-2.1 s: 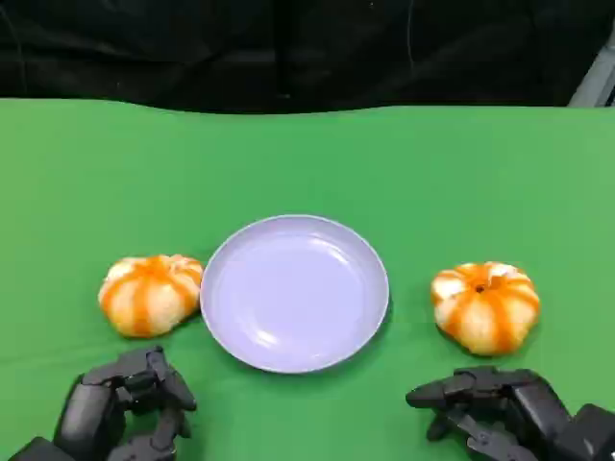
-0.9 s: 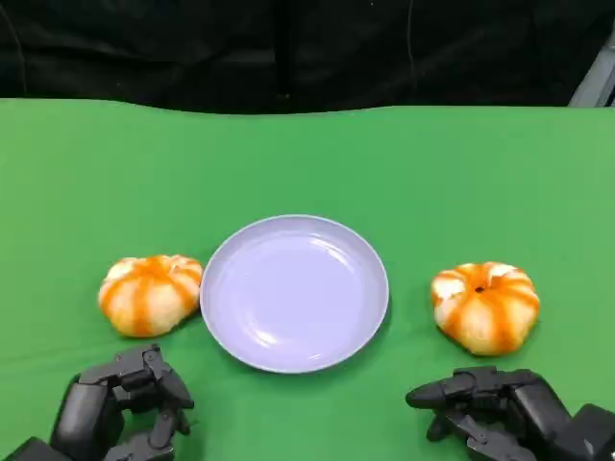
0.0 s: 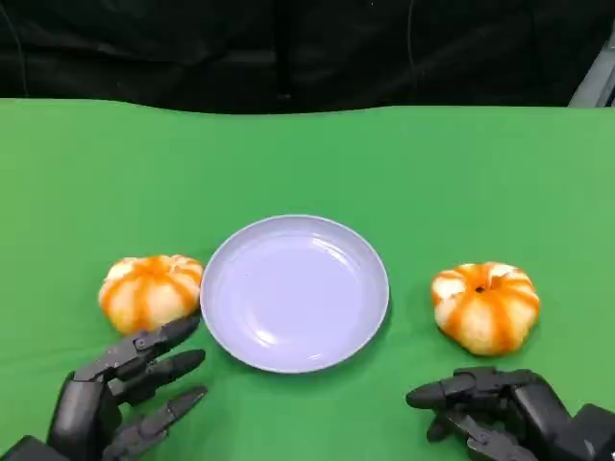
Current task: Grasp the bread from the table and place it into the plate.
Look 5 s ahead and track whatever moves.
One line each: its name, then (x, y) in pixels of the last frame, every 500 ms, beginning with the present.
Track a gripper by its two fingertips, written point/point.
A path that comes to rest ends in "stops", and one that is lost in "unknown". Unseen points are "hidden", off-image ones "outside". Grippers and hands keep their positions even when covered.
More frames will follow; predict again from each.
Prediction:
left gripper: (206, 389)/(198, 320) (191, 378)/(176, 292) (179, 363)/(165, 275) (177, 359)/(172, 274) (180, 348)/(178, 265) (181, 339)/(178, 254) (173, 343)/(172, 258) (166, 340)/(173, 260) (160, 338)/(174, 261) (153, 334)/(173, 265) (146, 328)/(172, 272)

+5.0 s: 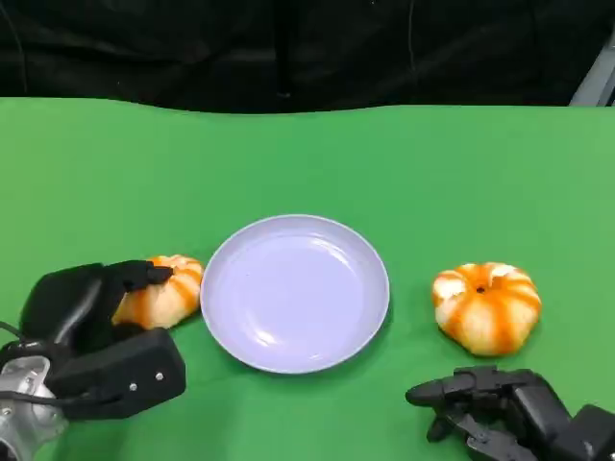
orange-striped bread roll: (154, 293) (154, 292) (147, 277) (144, 256) (171, 255) (211, 265) (251, 275) (271, 280) (276, 282) (282, 284) (281, 289)
left gripper: (146, 328)/(172, 272) (142, 326)/(171, 270) (139, 314)/(157, 254) (141, 298)/(152, 235) (167, 297)/(179, 235) (201, 308)/(219, 246) (236, 318)/(259, 258) (253, 322)/(279, 263) (259, 320)/(287, 264) (264, 319)/(295, 265) (262, 322)/(295, 268)

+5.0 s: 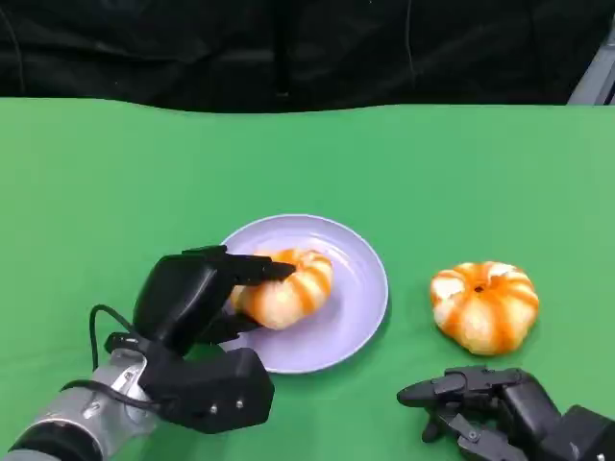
orange-striped bread roll: (281, 289) (279, 288) (289, 301) (291, 306) stops
left gripper: (262, 322)/(295, 268) (260, 320)/(293, 267) (280, 338)/(298, 255) (287, 330)/(299, 234) (276, 306)/(277, 194) (243, 289)/(236, 173) (189, 289)/(174, 175) (160, 300)/(145, 201) (160, 335)/(152, 243) (173, 361)/(163, 275) (176, 368)/(173, 304)

